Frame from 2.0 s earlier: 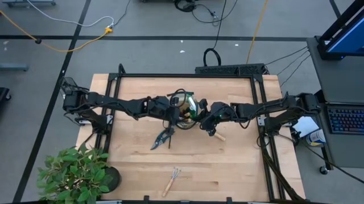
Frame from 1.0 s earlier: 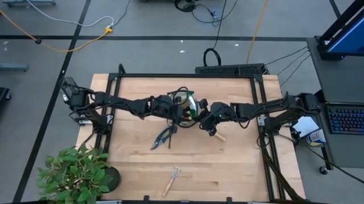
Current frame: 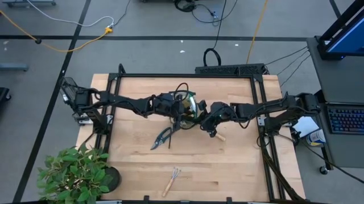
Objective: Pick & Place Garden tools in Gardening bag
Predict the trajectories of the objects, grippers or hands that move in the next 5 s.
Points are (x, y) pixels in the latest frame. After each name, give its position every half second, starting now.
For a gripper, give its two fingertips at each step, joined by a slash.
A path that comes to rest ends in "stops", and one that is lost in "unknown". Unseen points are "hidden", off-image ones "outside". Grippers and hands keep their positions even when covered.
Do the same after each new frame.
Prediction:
robot's left gripper: (192, 114)/(192, 117) (193, 115)/(192, 118) (192, 115)/(191, 123) (188, 111)/(188, 116) (190, 116)/(190, 119) (191, 112)/(191, 115) (190, 110)/(190, 113) (184, 109)/(183, 117) (175, 124)/(174, 133) (174, 123)/(174, 132) (174, 121)/(174, 130)
robot's right gripper: (192, 121)/(192, 121) (191, 119)/(191, 119) (194, 119)/(194, 119) (193, 117)/(193, 117) (193, 117)/(193, 117) (193, 118)/(193, 118) (193, 119)/(193, 119) (193, 121)/(192, 117) (194, 122)/(193, 115) (211, 134)/(212, 128) (214, 137)/(216, 132)

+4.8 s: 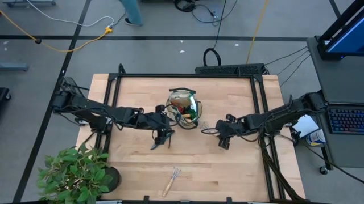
wooden-handled hand rake: (213, 133) (213, 133) (208, 126) (203, 120) (201, 119) (202, 127) (203, 131) (203, 127) (201, 116) (198, 106) (194, 97)
robot's left gripper: (174, 121)/(174, 130) (174, 121)/(174, 130) (173, 115)/(174, 124) (176, 104)/(176, 113) (175, 100)/(175, 108) (178, 103)/(178, 111) (179, 104)/(178, 112) (179, 104)/(178, 113) (175, 111)/(173, 119) (179, 108)/(177, 116) (183, 116)/(180, 124)
robot's right gripper: (217, 136)/(219, 130) (218, 137)/(219, 132) (214, 133)/(214, 131) (208, 123)/(208, 121) (210, 116)/(210, 114) (210, 127)/(209, 124) (210, 138)/(210, 136) (211, 129)/(211, 127) (208, 115)/(208, 113) (207, 111)/(206, 109) (199, 98)/(199, 96)

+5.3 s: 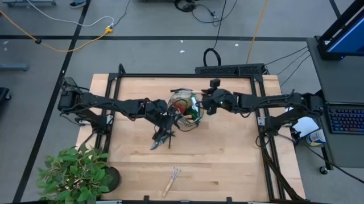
wooden-handled hand rake: (193, 92) (192, 94) (190, 95) (189, 98) (188, 100) (188, 100) (188, 98) stops
robot's left gripper: (180, 128)/(175, 135) (177, 112)/(175, 121) (177, 104)/(176, 112) (176, 107)/(176, 108) (177, 107)/(177, 107) (175, 104)/(175, 104) (179, 106)/(179, 106) (178, 106)/(178, 107) (178, 105)/(178, 106) (178, 105)/(178, 105) (176, 107)/(176, 108)
robot's right gripper: (200, 93)/(200, 91) (201, 91)/(201, 90) (197, 91)/(195, 90) (191, 97)/(190, 97) (190, 98)/(188, 97) (196, 96)/(194, 94) (203, 107)/(202, 103) (202, 107)/(200, 104) (200, 109)/(199, 108) (202, 107)/(202, 107) (207, 99)/(207, 99)

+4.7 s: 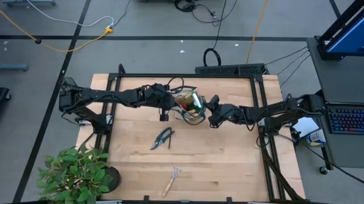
robot's left gripper: (177, 105)/(177, 105) (180, 103)/(180, 105) (186, 95)/(186, 97) (188, 96)/(188, 97) (187, 100)/(188, 101) (186, 98)/(186, 100) (172, 123)/(172, 124) (171, 142)/(169, 147) (170, 165)/(167, 170) (170, 173)/(167, 174) (175, 168)/(170, 170)

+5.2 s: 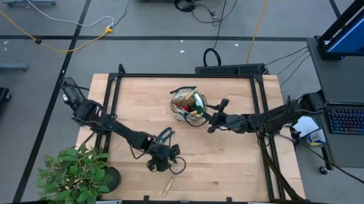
canvas gardening bag: (188, 105) (188, 105) (188, 105) (188, 105) (188, 105) (188, 105) (188, 105) (188, 105) (188, 104) (182, 103) (181, 103)
wooden-handled hand rake: (189, 97) (189, 97) (189, 97) (189, 97) (189, 97) (189, 97) (189, 97) (189, 97) (186, 95) (179, 95) (178, 94)
wooden-handled hand rake: (171, 182) (171, 182) (171, 182) (172, 180) (172, 177) (176, 141) (186, 108) (185, 95) (182, 100) (177, 101) (175, 101)
robot's left gripper: (176, 164)/(171, 167) (177, 170)/(172, 174) (181, 165)/(176, 170) (177, 165)/(175, 167) (177, 163)/(177, 163) (179, 135)/(179, 135) (187, 92)/(187, 92) (186, 79)/(186, 79) (184, 90)/(184, 91) (183, 95)/(183, 95) (185, 93)/(182, 97)
robot's right gripper: (203, 111)/(205, 105) (202, 111)/(205, 105) (203, 111)/(205, 105) (203, 111)/(205, 105) (203, 111)/(205, 105) (201, 113)/(204, 107) (198, 115)/(199, 108) (199, 119)/(199, 113) (200, 113)/(200, 110) stops

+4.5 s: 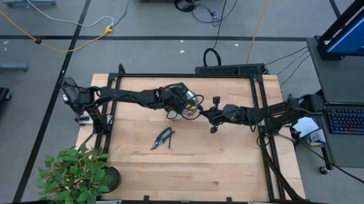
pruning shears: (163, 138) (163, 138) (163, 138) (163, 138) (163, 138) (166, 135) (169, 133) (172, 130) (177, 100) (177, 93) (176, 99)
robot's left gripper: (183, 95)/(183, 95) (185, 93)/(182, 97) (177, 85)/(175, 91) (166, 110)/(166, 115) (164, 124)/(165, 127) (164, 129)/(166, 133) (166, 130)/(167, 132) (178, 122)/(179, 124) (183, 85)/(183, 87) (179, 78)/(180, 79) (178, 88)/(178, 90)

